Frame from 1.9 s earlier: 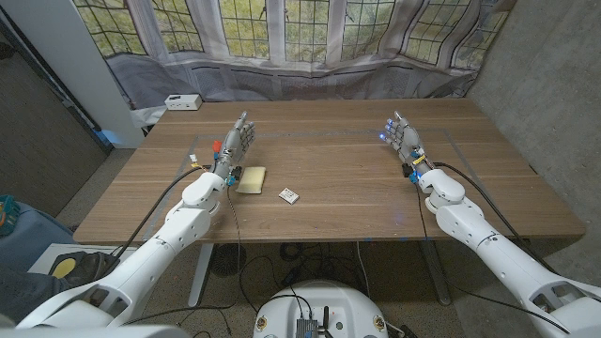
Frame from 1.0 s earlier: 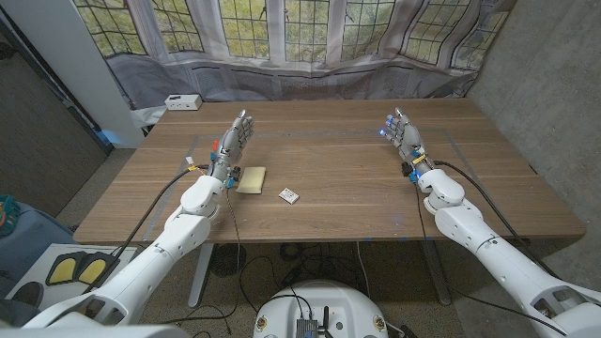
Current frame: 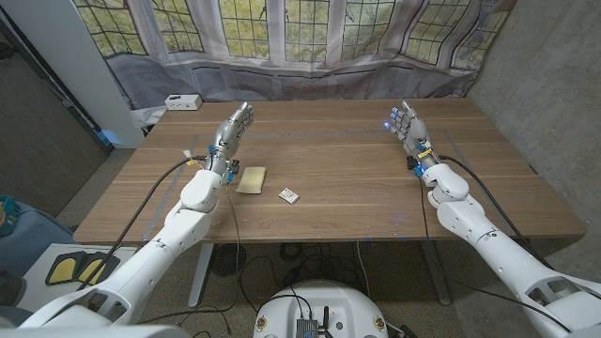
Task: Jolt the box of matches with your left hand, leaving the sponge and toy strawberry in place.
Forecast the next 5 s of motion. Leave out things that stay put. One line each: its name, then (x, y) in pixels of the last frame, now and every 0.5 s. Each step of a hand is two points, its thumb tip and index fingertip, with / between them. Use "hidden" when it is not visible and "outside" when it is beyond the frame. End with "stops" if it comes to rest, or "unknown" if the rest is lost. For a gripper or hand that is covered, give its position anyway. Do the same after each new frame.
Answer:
left robot hand: (243, 109)/(246, 103) (240, 107)/(243, 100) (244, 106)/(249, 99) (249, 106)/(253, 99) (251, 109)/(253, 101) (252, 116)/(252, 105) (255, 124)/(253, 108) (263, 133)/(258, 113) (269, 143)/(266, 119) (272, 155)/(273, 128) (269, 164)/(277, 137)

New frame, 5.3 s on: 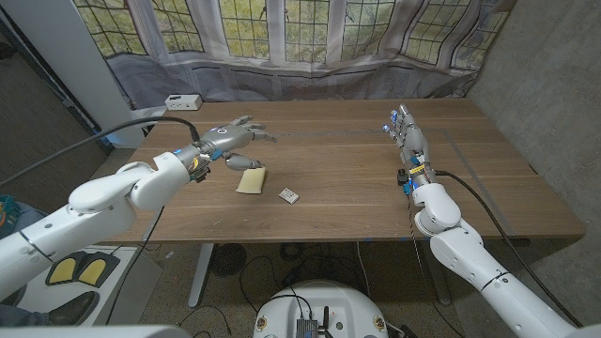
left robot hand: (265, 166)/(276, 141) (260, 170)/(277, 149) (260, 174)/(280, 157) (262, 179)/(284, 163) (263, 185)/(286, 169) (265, 189)/(288, 172) (267, 194)/(290, 176) (271, 197)/(293, 181) (275, 199)/(296, 186) (278, 200)/(300, 188) (280, 200)/(300, 188)

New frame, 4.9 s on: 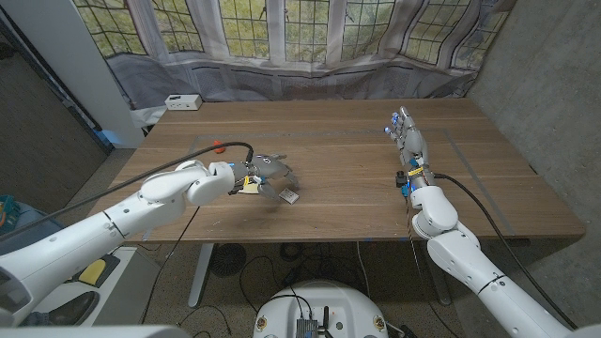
small white matchbox: (289, 196) (289, 196) (290, 196) (291, 195) (290, 195) (289, 195) (286, 195) (283, 190) (283, 183) (282, 175) (280, 164)
left robot hand: (280, 200)/(300, 188) (281, 202)/(300, 190) (283, 202)/(300, 192) (285, 200)/(299, 192) (284, 199)/(298, 192) (284, 198)/(297, 192) (281, 198)/(294, 191) (279, 193)/(291, 186) (278, 186)/(290, 179) (278, 179)/(289, 171) (277, 168)/(287, 160)

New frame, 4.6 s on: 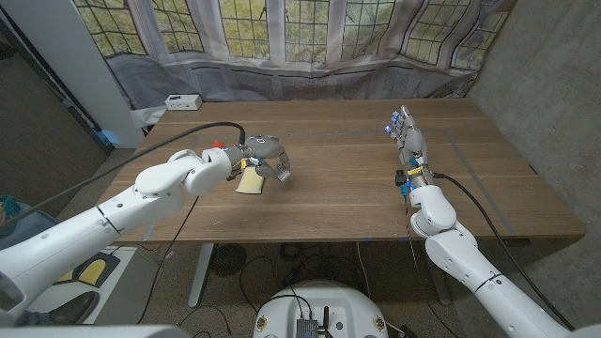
small white matchbox: (282, 173) (280, 161) (278, 148) (277, 137) (267, 120) (229, 92) (166, 86) (130, 108) (152, 104) (218, 75) (287, 93)
left robot hand: (278, 177)/(288, 169) (276, 164)/(286, 156) (274, 152)/(285, 144) (273, 140)/(283, 131) (264, 125)/(272, 114) (227, 101)/(229, 85) (165, 95)/(164, 79) (130, 111)/(131, 101) (154, 105)/(153, 96) (220, 82)/(218, 69) (285, 100)/(289, 86)

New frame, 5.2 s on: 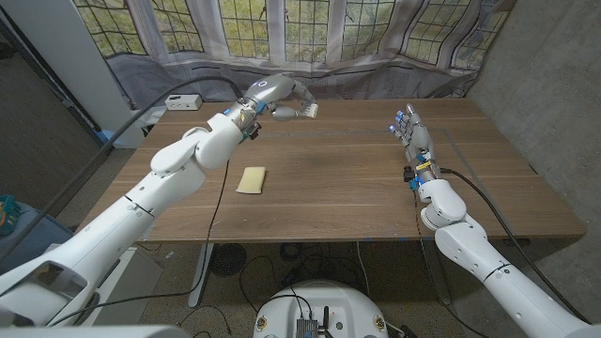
small white matchbox: (309, 110) (285, 99) (261, 88) (227, 80) (168, 95) (148, 94) (186, 91) (205, 96) (211, 103) (209, 112) (207, 122)
left robot hand: (305, 115)/(313, 102) (282, 105)/(286, 92) (260, 96)/(258, 81) (228, 90)/(223, 72) (170, 101)/(167, 88) (152, 101)/(145, 87) (187, 100)/(184, 82) (203, 105)/(203, 87) (209, 111)/(209, 94) (208, 119)/(208, 104) (205, 129)/(206, 114)

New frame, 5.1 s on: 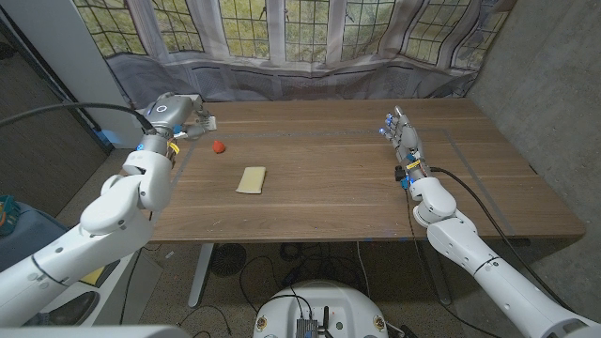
small white matchbox: (207, 124) (206, 132) (206, 141) (208, 149) (210, 156) (211, 162) (212, 168) (214, 173) (215, 177) (217, 179) (219, 179)
left robot hand: (204, 131)/(206, 116) (204, 138)/(206, 126) (204, 146)/(207, 134) (205, 155)/(209, 142) (206, 162)/(211, 150) (207, 168)/(212, 156) (208, 173)/(214, 162) (210, 178)/(216, 167) (211, 182)/(217, 170) (213, 183)/(219, 172) (215, 184)/(222, 173)
right robot hand: (403, 115)/(396, 106) (401, 115)/(395, 106) (400, 116)/(394, 107) (399, 117)/(393, 108) (398, 117)/(391, 108) (396, 117)/(390, 109) (394, 119)/(388, 110) (393, 119)/(386, 110) stops

